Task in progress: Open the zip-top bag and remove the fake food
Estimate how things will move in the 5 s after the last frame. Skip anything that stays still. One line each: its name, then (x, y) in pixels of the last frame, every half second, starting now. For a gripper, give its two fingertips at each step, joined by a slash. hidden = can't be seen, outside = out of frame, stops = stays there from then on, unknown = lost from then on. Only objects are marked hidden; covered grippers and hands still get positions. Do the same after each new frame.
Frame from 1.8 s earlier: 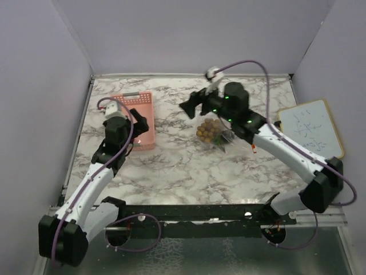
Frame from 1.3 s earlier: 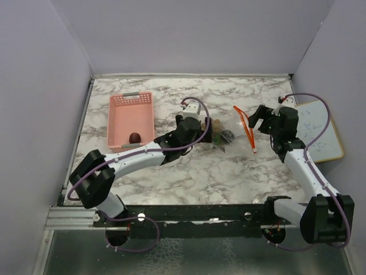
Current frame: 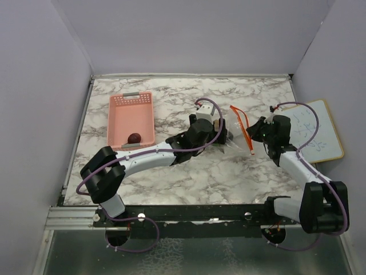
clear zip-top bag with orange zipper: (226, 131) (244, 125) (237, 132) (237, 132) (238, 132) (240, 133) (240, 137) (240, 139) (240, 138) (240, 139) (228, 143)
bunch of yellow-brown fake fruit with leaves: (210, 132) (244, 123) (247, 129) (246, 129) (248, 129) (249, 129) (247, 129) (245, 129) (245, 128) (245, 128) (233, 134)
dark round fake fruit: (226, 136) (249, 134) (240, 139) (241, 139) hidden hidden hidden hidden hidden hidden hidden
robot's left gripper: (207, 127)/(226, 131) (205, 122)/(224, 125) (209, 123)/(229, 128) (211, 136)/(225, 144) (220, 135)/(233, 144) (230, 133)/(239, 140) (239, 138)/(246, 145) (238, 137)/(251, 149) (245, 138)/(250, 141) (243, 144)/(243, 144) (228, 150)/(230, 151)
robot's right gripper: (247, 129)/(248, 129) (255, 104)/(256, 104) (237, 123)/(237, 123) (236, 123)/(236, 123) (236, 123)/(237, 123) (236, 124)/(237, 124) (236, 126)/(236, 125) (236, 128)/(236, 127) (236, 133)/(236, 133) (235, 135)/(235, 135) (230, 134)/(233, 133)

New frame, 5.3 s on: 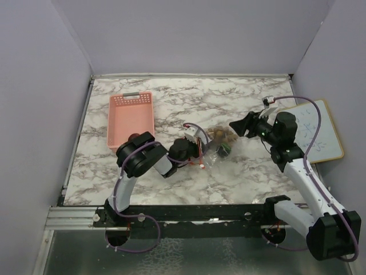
dark round fake fruit: (213, 147) (211, 150) (214, 149) (218, 150) (218, 155) (222, 157) (220, 157) (218, 157) (224, 151) (224, 149) (225, 148)
robot's left gripper: (208, 145)/(210, 147) (205, 147)/(207, 149) (204, 147)/(208, 150) (212, 150)/(219, 156) (209, 155)/(217, 161) (209, 149)/(219, 156) (217, 146)/(218, 147) (213, 150)/(213, 150) (217, 139)/(218, 139) (221, 138)/(221, 138) (222, 135)/(223, 135)
robot's right gripper: (231, 123)/(239, 122) (226, 139)/(236, 140) (232, 136)/(233, 136) (237, 127)/(238, 127) (236, 135)/(236, 135) (234, 138)/(235, 138) (234, 138)/(234, 138) (231, 137)/(242, 138) (225, 135)/(230, 133) (213, 145)/(218, 142) (214, 142)/(223, 137)

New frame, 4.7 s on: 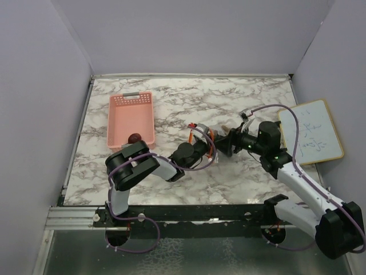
clear zip-top bag with orange zipper: (214, 142) (217, 140) (216, 135) (219, 135) (220, 136) (219, 137) (216, 141) (210, 142) (211, 139) stops
bunch of yellow-brown fake fruit with leaves: (225, 137) (228, 136) (227, 130) (229, 129) (230, 132) (227, 136) (216, 142) (206, 144) (202, 140) (183, 123) (152, 112)
dark round fake fruit: (224, 149) (225, 147) hidden hidden hidden hidden (226, 149) (221, 147) (217, 146) stops
robot's left gripper: (222, 137)/(222, 137) (223, 133)/(223, 134) (216, 131)/(216, 131) (227, 131)/(227, 132) (220, 139)/(220, 139) (220, 146)/(220, 146) (211, 153)/(211, 153) (202, 142)/(202, 142) (198, 134)/(198, 134) (182, 118)/(183, 118) (149, 107)/(149, 107)
robot's right gripper: (213, 144)/(220, 139) (216, 141)/(227, 135) (215, 147)/(224, 141) (214, 149)/(223, 144) (224, 142)/(225, 142) (223, 141)/(224, 141) (222, 136)/(223, 136) (220, 141)/(221, 141) (219, 145)/(219, 145) stops

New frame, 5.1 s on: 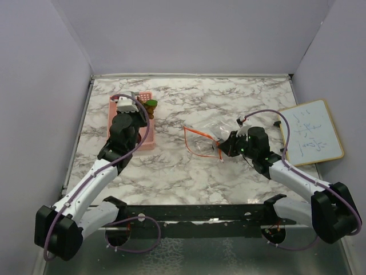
clear zip-top bag with orange zipper: (209, 139) (209, 139) (209, 139) (209, 139) (209, 138) (210, 137) (211, 138) (213, 138) (216, 139) (218, 139) (223, 140)
bunch of yellow-brown fake fruit with leaves: (145, 109) (132, 115) (138, 112) stops
robot's left gripper: (143, 106)/(143, 106) (128, 110)/(129, 110) (126, 101)/(130, 100) (126, 109)/(142, 106) (190, 131)/(200, 135) (201, 140)/(208, 143) (206, 139)/(215, 144) (211, 142)/(222, 147) (214, 142)/(227, 147) (218, 141)/(232, 147) (234, 142)/(239, 145)
robot's right gripper: (218, 146)/(219, 145) (219, 147)/(219, 147) (218, 148)/(218, 147) (217, 148)/(217, 148) (215, 142)/(216, 142) (217, 142)/(218, 142) (218, 142)/(219, 142) (218, 142)/(219, 142) (221, 142)/(221, 142) (222, 142)/(222, 142) (224, 141)/(225, 140)

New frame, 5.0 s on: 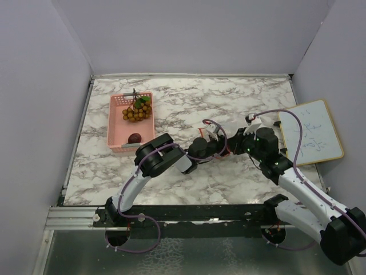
clear zip-top bag with orange zipper: (223, 140) (226, 146) (227, 150) (227, 151) (224, 153) (219, 154) (218, 147) (218, 144) (218, 145) (218, 146) (221, 146)
dark round fake fruit: hidden (230, 153) (233, 157) (231, 159) (226, 159) (219, 163) (213, 154) (214, 150) (213, 149) (207, 144) (200, 142)
robot's left gripper: (234, 142)/(239, 145) (236, 142)/(244, 148) (233, 148)/(241, 156) (234, 150)/(241, 158) (229, 151)/(236, 159) (222, 153)/(229, 161) (216, 142)/(225, 149) (216, 140)/(225, 146) (215, 141)/(225, 147) (205, 139)/(215, 144) (200, 138)/(210, 144)
robot's right gripper: (224, 141)/(224, 141) (219, 145)/(220, 145) (220, 145)/(220, 145) (220, 146)/(220, 146) (219, 145)/(219, 145) (221, 143)/(222, 143) (224, 152)/(224, 152) (221, 156)/(230, 150) (223, 158)/(224, 157) (227, 153)/(227, 152) (226, 153)/(227, 153)

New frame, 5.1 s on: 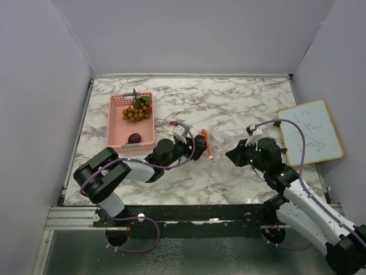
clear zip-top bag with orange zipper: (222, 146) (222, 143) (222, 143) (222, 143) (220, 134) (216, 115) (218, 106) stops
bunch of yellow-brown fake fruit with leaves: (137, 110) (137, 110) (137, 110) (137, 110) (137, 110) (137, 110) (137, 110) (137, 110) (137, 110) (137, 110) (136, 100)
dark round fake fruit: (199, 142) (164, 133) hidden hidden hidden hidden hidden hidden hidden hidden (122, 126)
pink plastic basket: (131, 121) (131, 121) (131, 121) (131, 121) (131, 121) (131, 121) (131, 121) (131, 121) (131, 121) (131, 121) (129, 111)
dark red fake fruit: (134, 138) (134, 138) (134, 138) (135, 138) (136, 138) hidden hidden hidden hidden (136, 139) (134, 129)
robot's left gripper: (197, 140)/(206, 146) (160, 128)/(172, 129) (116, 131)/(129, 127) (113, 135)/(129, 129) (114, 123)/(134, 117) (135, 132)/(154, 129) (139, 141)/(150, 139) (141, 143)/(147, 142) (148, 148)/(152, 147) (140, 151)/(142, 150) (123, 138)/(127, 136)
robot's right gripper: (226, 153)/(227, 153) (227, 151)/(227, 151) (225, 152)/(226, 152) (225, 152)/(225, 152) (223, 150)/(223, 150) (226, 106)/(227, 106) (223, 109)/(234, 109) (224, 122)/(234, 122) (224, 135)/(234, 135) stops

